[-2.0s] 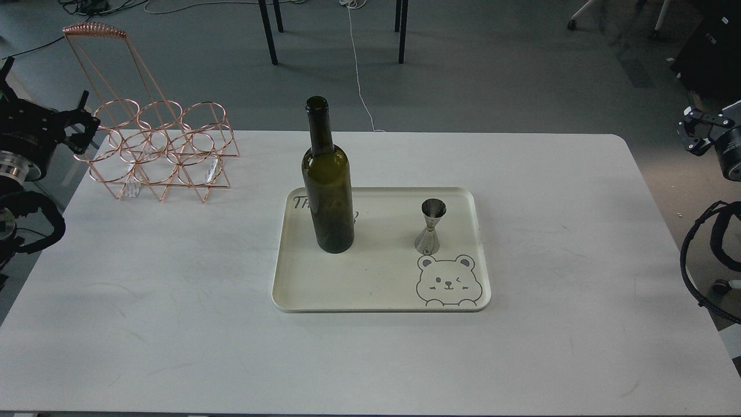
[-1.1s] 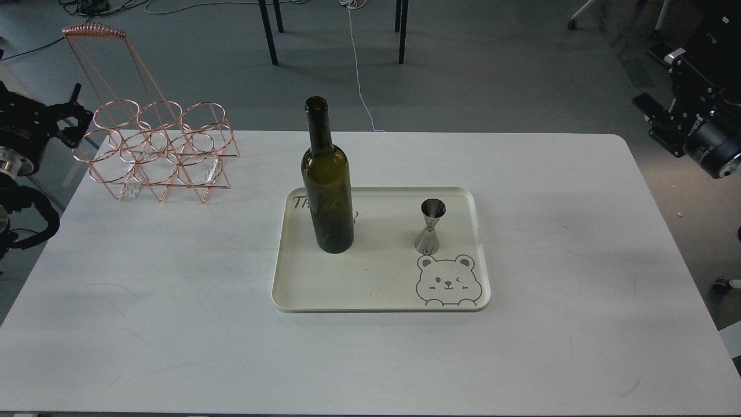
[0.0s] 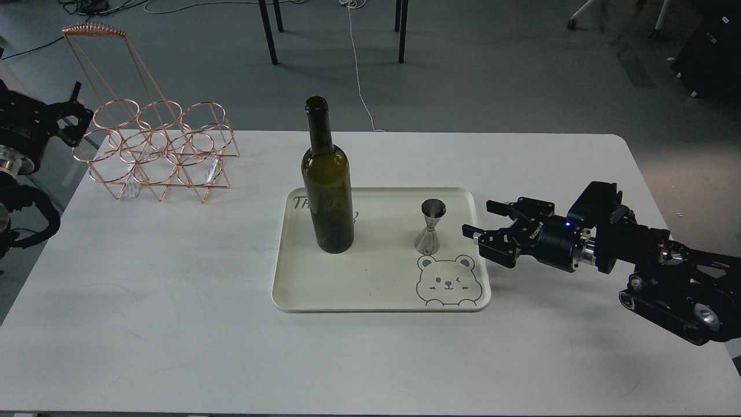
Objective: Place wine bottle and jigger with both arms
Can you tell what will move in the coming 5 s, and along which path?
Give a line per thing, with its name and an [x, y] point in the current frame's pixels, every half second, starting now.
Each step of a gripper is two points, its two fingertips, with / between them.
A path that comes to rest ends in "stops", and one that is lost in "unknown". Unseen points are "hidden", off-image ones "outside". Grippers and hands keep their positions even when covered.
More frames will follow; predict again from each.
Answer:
steel jigger: [431, 227] [431, 227] [432, 224] [443, 199] [525, 170] [584, 197] [589, 216] stops
robot's left gripper: [4, 50]/[75, 80] outside/[70, 80] outside/[69, 77] outside/[68, 75] outside/[62, 70] outside/[65, 70] outside/[64, 62] outside/[63, 55] outside/[62, 50] outside/[125, 46] [287, 154]/[250, 122]
robot's right gripper: [465, 235]/[486, 214] [420, 239]/[435, 220] [420, 237]/[426, 230] [424, 217]/[425, 216] [508, 163]/[509, 162] [585, 200]/[587, 200] [577, 218]/[588, 215] [579, 232]/[611, 224] [654, 178]/[693, 178] outside/[690, 32] outside/[664, 22]

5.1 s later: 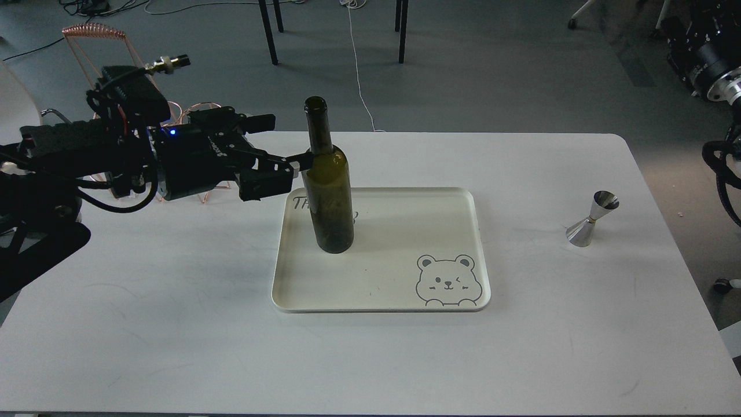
dark green wine bottle: [328, 182] [328, 182] [315, 162] [259, 104] [148, 67] [156, 79] [166, 91] [179, 115] [180, 128] stops
robot's left gripper: [313, 162]/[277, 127] [349, 138]/[323, 118] [333, 124]/[328, 121] [243, 20]/[238, 16] outside outside [145, 12]/[135, 10] [176, 49]/[160, 45] [186, 60]/[148, 50] outside/[74, 9] outside/[26, 34]
robot's right gripper: outside/[664, 21] outside/[668, 22] outside/[664, 22] outside/[671, 18] outside/[664, 17] outside/[669, 15] outside/[669, 15] outside/[669, 16] outside/[668, 19] outside/[678, 13] outside/[720, 44]

